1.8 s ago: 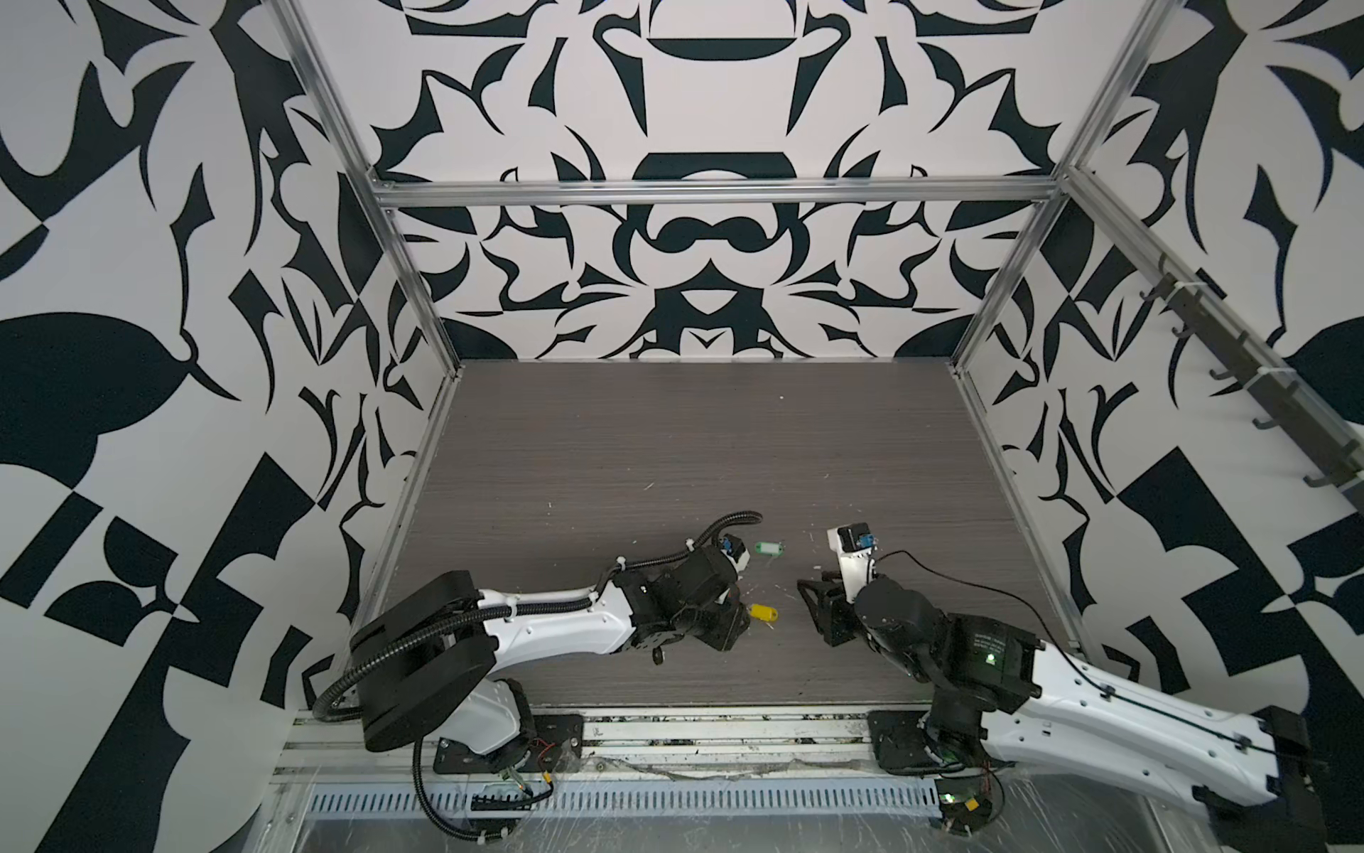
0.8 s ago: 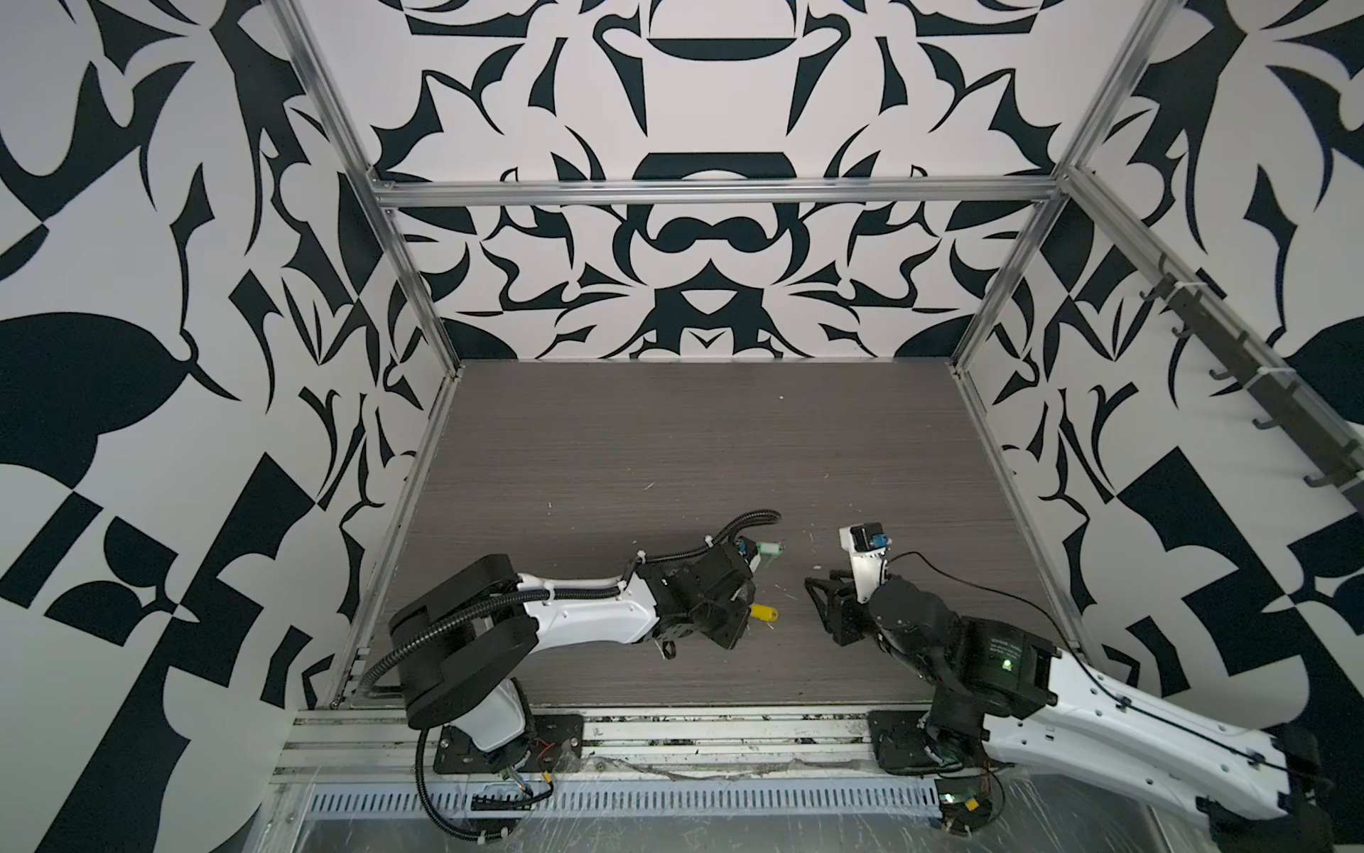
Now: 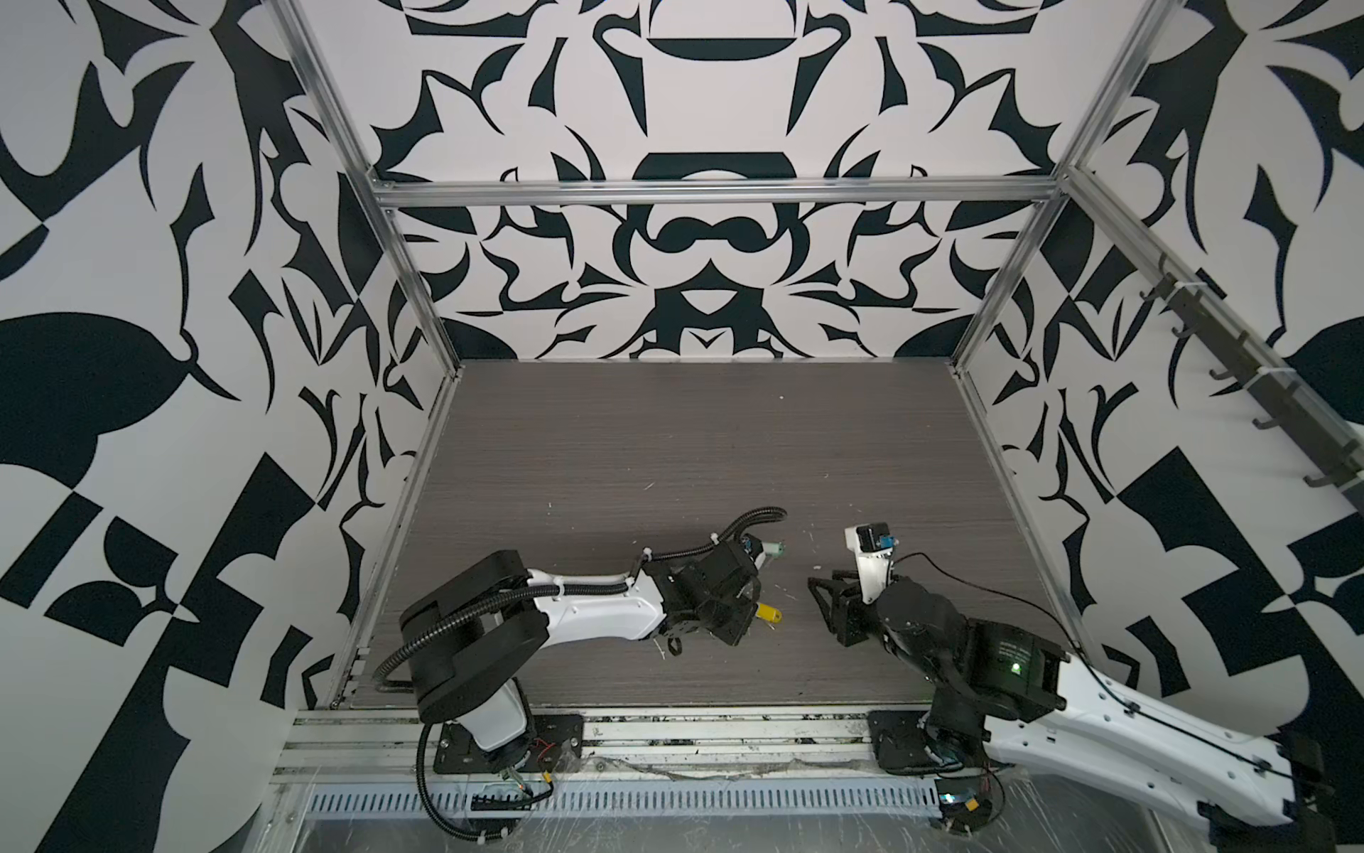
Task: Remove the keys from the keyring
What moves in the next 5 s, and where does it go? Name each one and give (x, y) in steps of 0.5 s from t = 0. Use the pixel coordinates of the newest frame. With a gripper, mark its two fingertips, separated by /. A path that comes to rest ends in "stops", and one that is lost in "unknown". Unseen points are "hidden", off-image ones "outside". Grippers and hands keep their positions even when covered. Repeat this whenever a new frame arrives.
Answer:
key with yellow tag: (767, 614) (759, 614) (753, 612) (746, 618) (738, 628) (739, 625) (740, 620) (742, 616) (745, 612) stops
robot's right gripper: (809, 583)/(832, 576) (808, 585)/(831, 578) (804, 590)/(826, 582) (796, 592)/(818, 583) (788, 594)/(809, 585) (760, 619)/(780, 603) (744, 630)/(763, 613) (735, 628)/(749, 614) (745, 610)/(746, 610) (757, 597)/(757, 597) (751, 607)/(763, 593)

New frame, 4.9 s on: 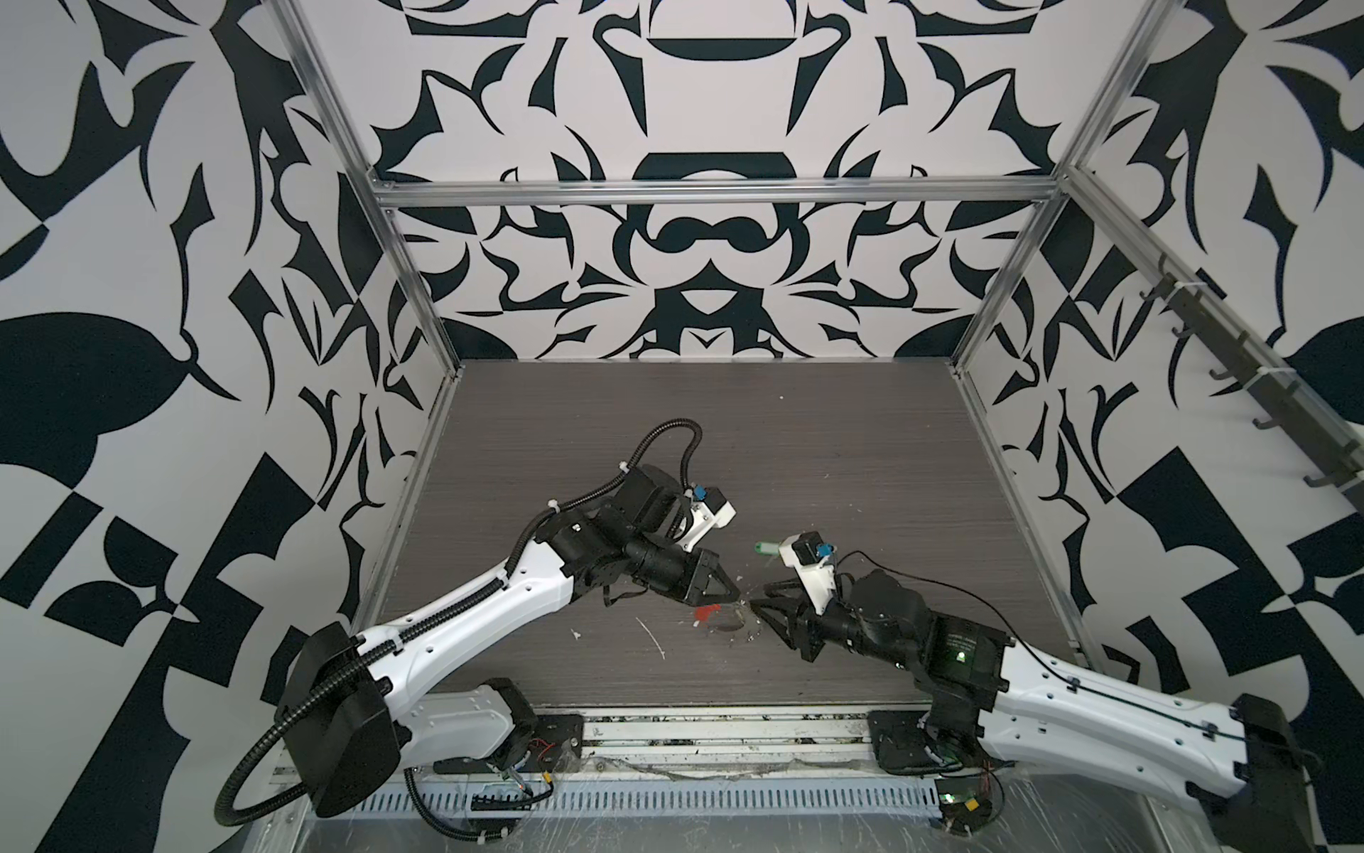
large metal keyring with red grip: (720, 616) (727, 612) (729, 612) (731, 612) (733, 610) (736, 608) (748, 602) (754, 591) (751, 577) (746, 562) (741, 551)
key with yellow tag: (744, 606) (744, 603) (744, 606) (748, 608) hidden hidden (765, 576) (762, 568) (759, 559) hidden hidden
robot's left gripper: (736, 595)/(736, 595) (736, 595)/(736, 595) (736, 595)/(736, 595) (741, 596)/(741, 596) (743, 596)/(743, 596) (741, 592)/(741, 592) (742, 594)/(743, 594) (726, 585)/(738, 591) (731, 568)/(747, 578) (721, 561)/(738, 573) (723, 563)/(724, 564)
robot's right gripper: (752, 605)/(764, 591) (747, 622)/(761, 604) (742, 627)/(758, 608) (736, 624)/(750, 606) (744, 606)/(744, 605) (745, 602)/(746, 601) (757, 588)/(758, 586) (759, 580)/(760, 578) (754, 564)/(755, 563) (742, 553)/(743, 551) (739, 561)/(740, 560)

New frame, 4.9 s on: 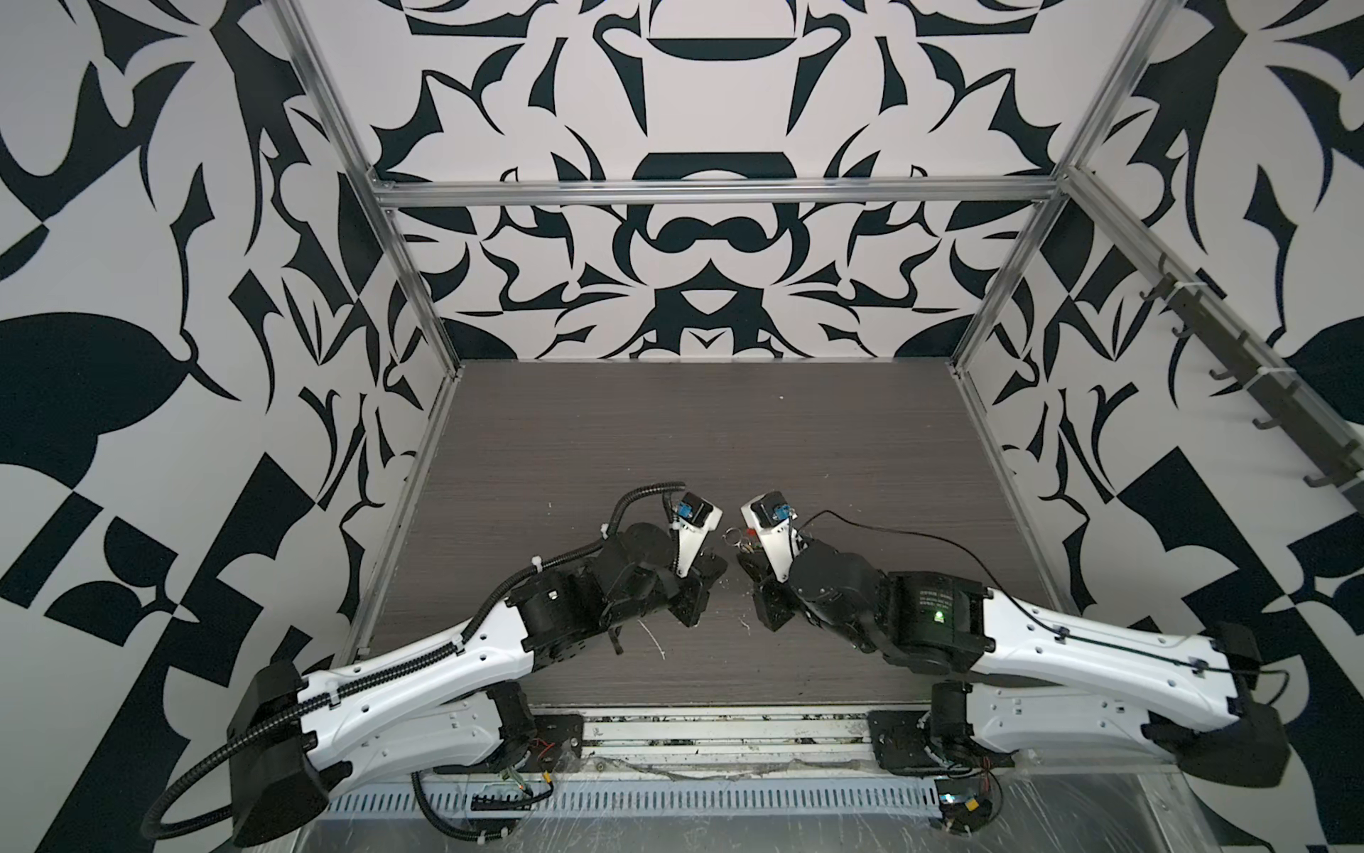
large metal keyring with red grip: (742, 550) (741, 558) (745, 571) (747, 577) (745, 581) (741, 585) (737, 586) stops
robot's left gripper: (722, 562)/(724, 564) (720, 576)/(721, 577) (722, 592)/(723, 593) (720, 588)/(724, 593) (706, 583)/(719, 596) (692, 570)/(705, 583) (706, 562)/(720, 585) (726, 562)/(738, 587) (727, 553)/(739, 576) (734, 552)/(741, 566) (741, 569)/(741, 569)
robot's right gripper: (739, 559)/(741, 558) (743, 568)/(745, 567) (750, 573)/(752, 572) (747, 586)/(748, 585) stops

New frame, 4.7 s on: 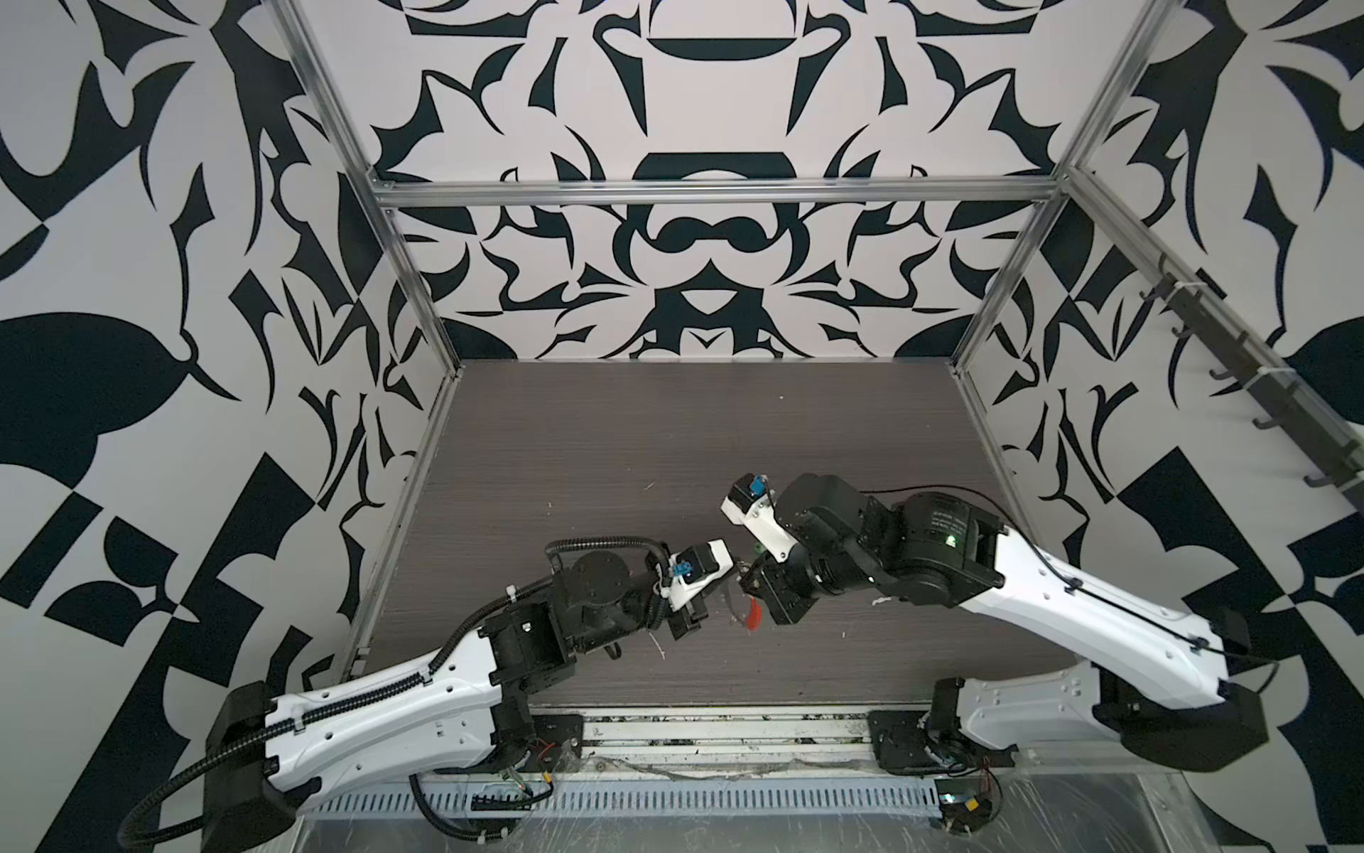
large metal keyring with red grip: (742, 593) (740, 597) (740, 610) (732, 621) (728, 631) (724, 639) (719, 633) (724, 619) stops
key with yellow tag: (748, 569) (752, 572) (750, 576) (741, 586) (733, 595) (723, 610) (712, 618) (718, 612) stops
robot's left gripper: (740, 562)/(741, 566) (741, 573)/(741, 573) (733, 588)/(734, 588) (728, 593)/(728, 593) (721, 603)/(721, 603) (720, 604)/(720, 604) (717, 605)/(717, 605) (712, 594)/(717, 615) (705, 567)/(716, 595) stops
robot's right gripper: (743, 587)/(745, 586) (748, 588)/(749, 587) (751, 590)/(752, 589) (754, 604)/(765, 591) (758, 587)/(763, 566) (723, 626)/(725, 602) (722, 612)/(724, 596) (726, 597)/(726, 596) stops

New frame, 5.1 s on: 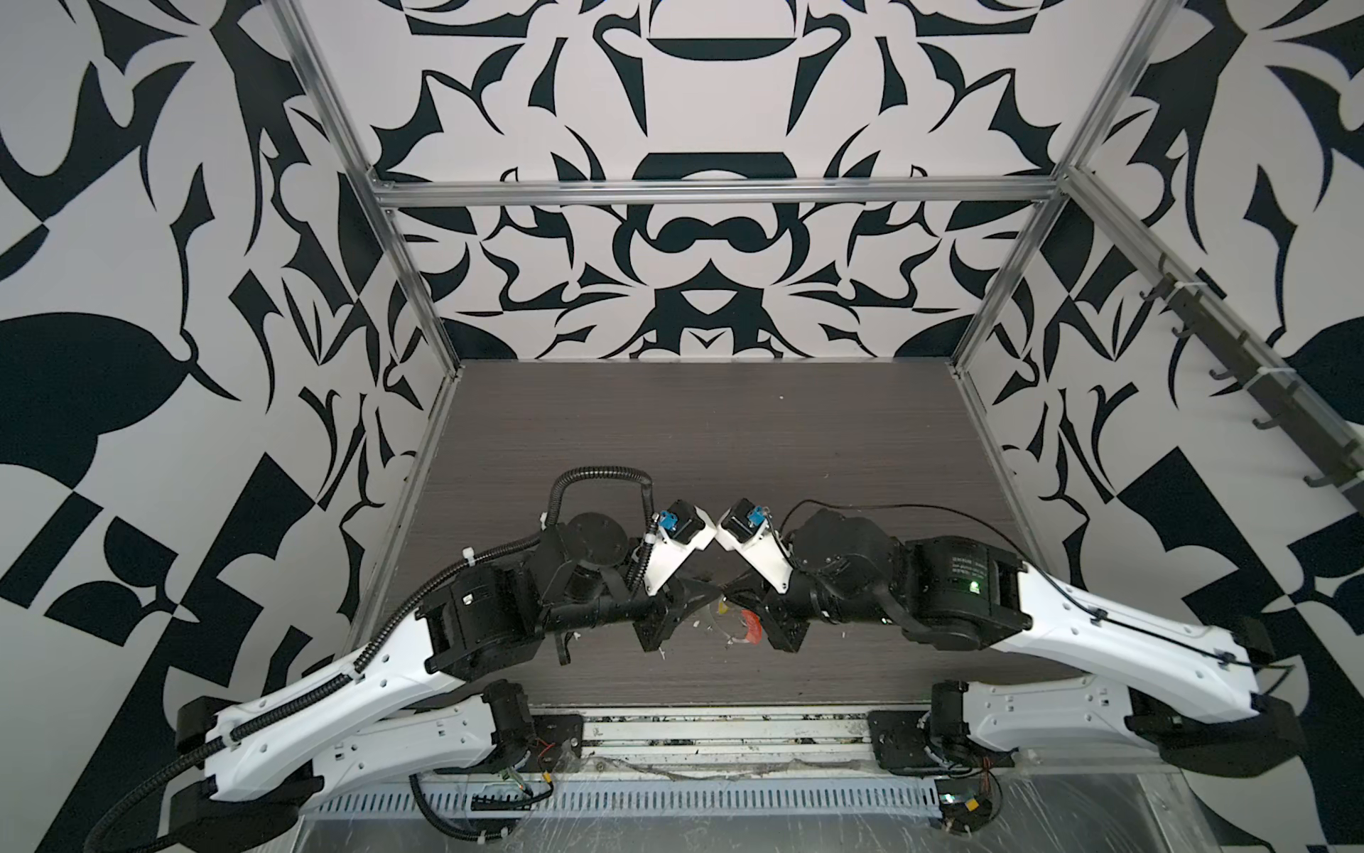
large metal keyring with red grip: (731, 614) (729, 614) (734, 621) (720, 640) (706, 646) (702, 630) (697, 613) (684, 598) (657, 583) (630, 568) (624, 565)
key with yellow tag: (723, 606) (721, 602) (724, 598) (723, 608) (728, 610) (740, 594) (753, 579) (754, 574) (736, 584) (718, 595) (714, 597)
robot's left gripper: (712, 577)/(720, 590) (718, 585)/(718, 585) (713, 595)/(713, 595) (707, 602)/(707, 602) (714, 620)/(714, 620) (709, 613)/(709, 614) (705, 592)/(705, 592) (676, 560)/(677, 560) (602, 551)/(603, 551) (564, 538)/(589, 528) (549, 483)/(596, 469)
robot's right gripper: (726, 594)/(727, 594) (725, 592)/(725, 592) (723, 607)/(727, 596) (751, 609)/(759, 581) (722, 632)/(729, 599) (715, 632)/(717, 615) (722, 606)/(727, 593) (765, 576)/(774, 568) (741, 599)/(741, 598) (714, 610)/(714, 610) (714, 563)/(734, 547)

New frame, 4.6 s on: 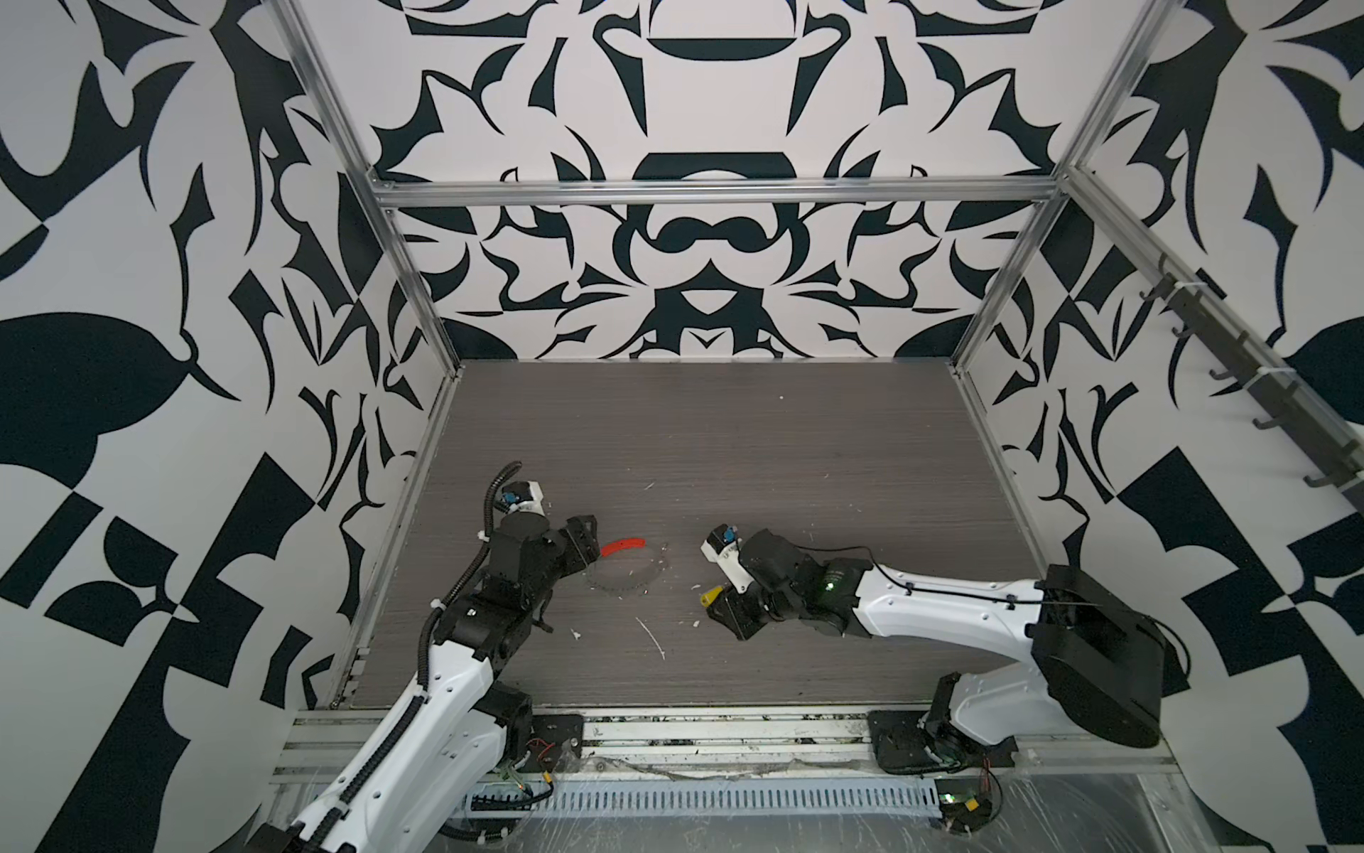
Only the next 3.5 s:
robot's left gripper: (558, 532)/(594, 518) (539, 474)/(587, 459) (470, 466)/(526, 440) (464, 508)/(516, 489) (474, 494)/(526, 477) stops
robot's right gripper: (709, 612)/(717, 606) (729, 548)/(753, 531) (781, 522)/(838, 507) (819, 512)/(881, 504) (849, 491)/(916, 489) (880, 479)/(939, 485) (863, 494)/(916, 496) (866, 487)/(920, 490)

